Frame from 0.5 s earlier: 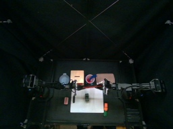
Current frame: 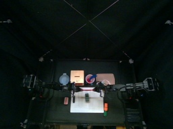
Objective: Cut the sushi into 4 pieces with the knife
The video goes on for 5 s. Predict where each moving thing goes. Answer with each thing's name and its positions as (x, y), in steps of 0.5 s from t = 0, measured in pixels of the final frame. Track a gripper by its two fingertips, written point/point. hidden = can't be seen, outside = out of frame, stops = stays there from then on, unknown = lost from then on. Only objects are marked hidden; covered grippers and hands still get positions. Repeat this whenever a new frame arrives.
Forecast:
red plastic knife: (89, 90) (88, 92) (88, 93) (88, 94) (88, 94) (88, 95) (88, 95) (87, 93) (88, 94) (88, 96) (88, 96)
toy sushi piece with green centre: (87, 95) (87, 95) (87, 95) (87, 95) (87, 95) (87, 94) (87, 94) (86, 92) stops
left gripper: (83, 89)/(83, 90) (83, 91)/(82, 92) (82, 93)/(82, 94) (83, 94)/(82, 95) (83, 94)/(82, 95) (83, 95)/(82, 96) (83, 95)/(82, 96) (83, 93)/(83, 94) (83, 94)/(83, 96) (83, 96)/(83, 97) (84, 97)/(83, 98)
right gripper: (92, 89)/(92, 90) (91, 91)/(92, 92) (91, 92)/(91, 93) (91, 93)/(91, 94) (91, 93)/(91, 94) (91, 94)/(91, 95) (91, 94)/(91, 95) (90, 92)/(91, 93) (91, 93)/(91, 94) (91, 95)/(92, 96) (91, 95)/(92, 96)

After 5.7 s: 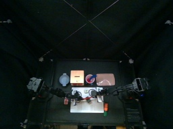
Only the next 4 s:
red plastic knife: (88, 98) (88, 98) (88, 97) (89, 95) (90, 96) (91, 99) (91, 100) stops
toy sushi piece with green centre: (86, 92) (86, 92) (86, 87) (86, 85) stops
toy sushi piece with red centre: (87, 98) (87, 98) (89, 95) (89, 93) stops
right gripper: (91, 97)/(91, 98) (91, 97)/(91, 98) (90, 96)/(91, 97) (91, 94)/(92, 96) (93, 96)/(93, 97) (94, 98)/(95, 99) (94, 100)/(95, 101) stops

